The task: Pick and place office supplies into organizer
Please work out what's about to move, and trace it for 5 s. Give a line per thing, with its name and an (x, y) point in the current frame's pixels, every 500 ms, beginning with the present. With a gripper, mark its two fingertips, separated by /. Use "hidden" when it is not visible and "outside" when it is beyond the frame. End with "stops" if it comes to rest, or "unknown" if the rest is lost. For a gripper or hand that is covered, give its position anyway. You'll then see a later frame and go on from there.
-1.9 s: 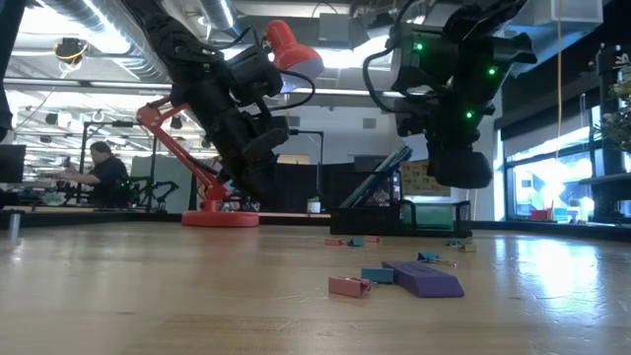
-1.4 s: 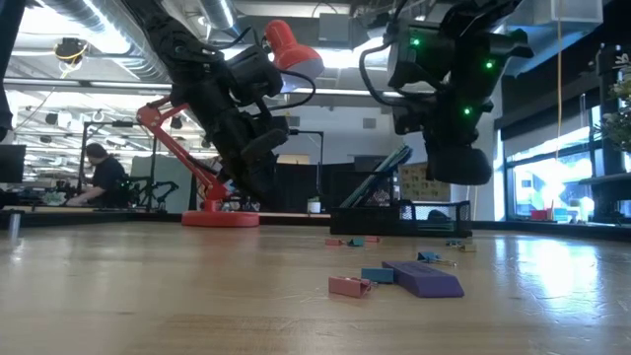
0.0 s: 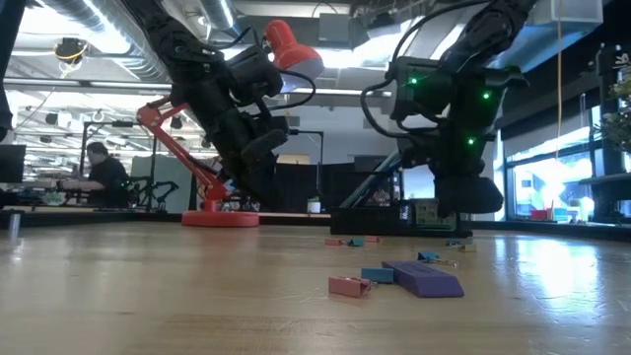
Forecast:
robot's left gripper: (276, 210)/(280, 209) (276, 210)/(280, 209) (276, 210)/(280, 209) (275, 211)/(280, 210) (277, 210)/(282, 208) (295, 200)/(297, 199) (344, 136)/(340, 132) (340, 159)/(332, 159) (355, 188)/(348, 191) (372, 184)/(363, 189) (372, 199)/(361, 205)
robot's right gripper: (441, 221)/(438, 212) (437, 226)/(430, 214) (443, 213)/(435, 199) (432, 155)/(427, 151) (461, 151)/(449, 153) (488, 167)/(472, 169) (485, 166)/(469, 167) (481, 162)/(467, 165) stops

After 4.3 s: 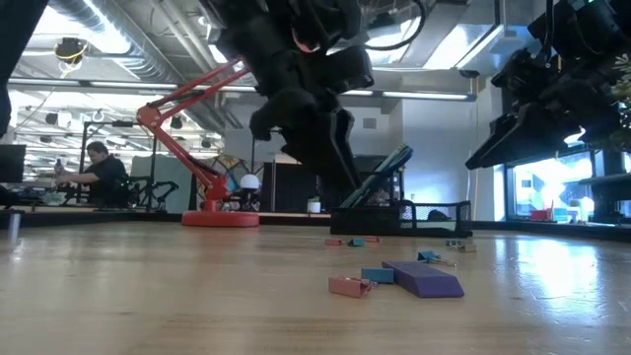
teal binder clip: (356, 242) (356, 242) (356, 242) (356, 242) (355, 242) (354, 242) (353, 242) hidden hidden (338, 242) (338, 242)
robot's left gripper: (359, 187)/(352, 191) (374, 184)/(364, 189) (373, 231)/(361, 239) (362, 237)/(349, 245) (356, 260)/(343, 263) (352, 261)/(337, 267) (339, 265)/(328, 269) (336, 267)/(329, 268) (344, 264)/(331, 270) (325, 258)/(306, 266) (328, 257)/(307, 265)

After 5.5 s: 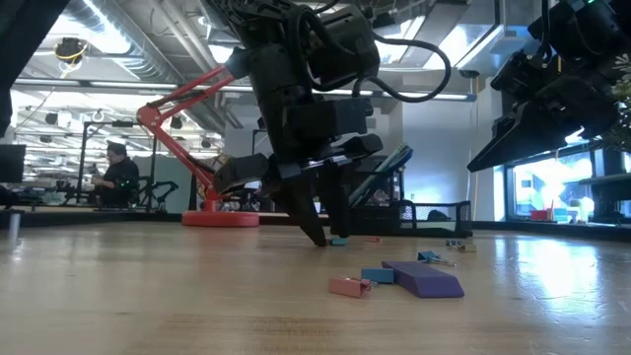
teal binder clip: (338, 242) (338, 242) (339, 242) (339, 242) (339, 242) (340, 242) (340, 242) (339, 241) (330, 241) (321, 240) (321, 240)
pink binder clip: (324, 242) (324, 242) (324, 242) (324, 242) (324, 242) (324, 242) (324, 242) (323, 242) (315, 241) (307, 241) (306, 241)
robot's left gripper: (331, 256)/(311, 265) (329, 253)/(310, 261) (329, 255)/(308, 260) (330, 254)/(310, 259) (332, 253)/(311, 259) (334, 248)/(313, 255) (343, 247)/(321, 254) (349, 243)/(326, 250) (338, 250)/(324, 254) (309, 261)/(295, 263) (316, 260)/(307, 262)

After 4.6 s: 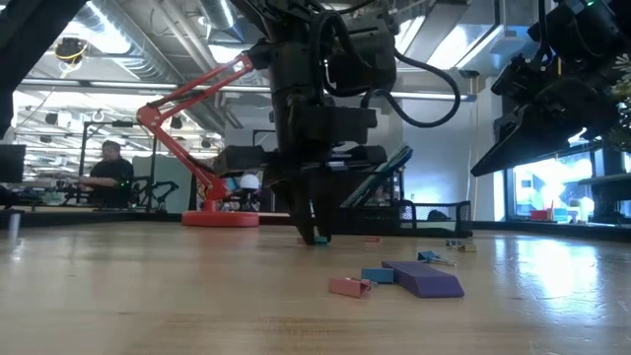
teal binder clip: (319, 240) (322, 240) (327, 237) (333, 242) (333, 242) hidden hidden hidden hidden (342, 242) hidden
robot's left gripper: (309, 261)/(297, 263) (317, 259)/(308, 261) (327, 237)/(320, 239) (330, 223)/(330, 223) (346, 217)/(343, 218) (342, 216)/(346, 211) (336, 215)/(348, 212) (323, 242)/(334, 243) (319, 252)/(330, 256) (329, 252)/(333, 255) (341, 227)/(343, 228)

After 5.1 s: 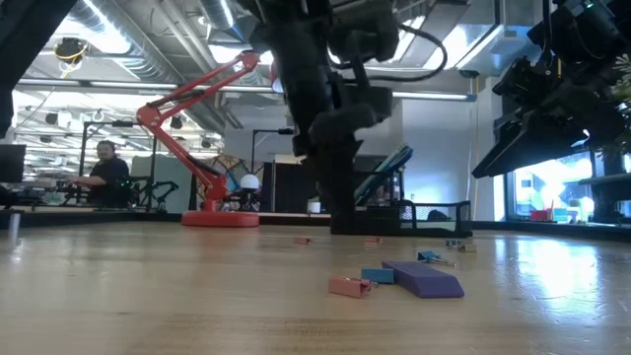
robot's left gripper: (346, 211)/(348, 212) (367, 187)/(370, 188) (356, 189)/(359, 190) (357, 208)/(361, 210) (356, 209)/(361, 212) (343, 184)/(347, 185) (316, 185)/(328, 183) (304, 195)/(319, 194) (304, 219)/(320, 218) (301, 230)/(318, 230) (297, 230)/(320, 230)
robot's right gripper: (487, 172)/(473, 174) (486, 171)/(472, 174) (486, 171)/(472, 174) (485, 170)/(472, 173) (485, 170)/(472, 173) (488, 174)/(474, 176) (487, 173)/(473, 174) (488, 174)/(473, 175) (489, 176)/(474, 176) (493, 182)/(478, 181) (494, 183)/(478, 182)

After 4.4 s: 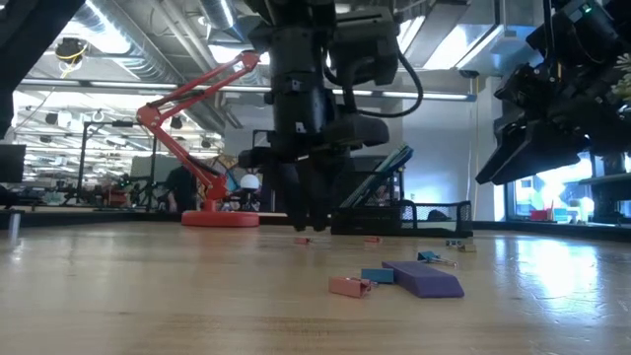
robot's left gripper: (302, 229)/(318, 230) (297, 229)/(321, 229) (291, 245)/(313, 247) (291, 247)/(305, 248) (291, 247)/(297, 248) (327, 213)/(332, 214) (365, 190)/(369, 191) (359, 201)/(364, 203) (357, 203)/(364, 205) (353, 179)/(358, 181) (330, 152)/(335, 149)
robot's right gripper: (493, 181)/(477, 181) (494, 183)/(478, 182) (495, 184)/(478, 183) (495, 184)/(479, 183) (495, 184)/(479, 183) (495, 184)/(479, 183) (487, 175)/(473, 176) (487, 175)/(472, 175) (487, 175)/(472, 175) (492, 172)/(474, 175) (482, 156)/(465, 162)

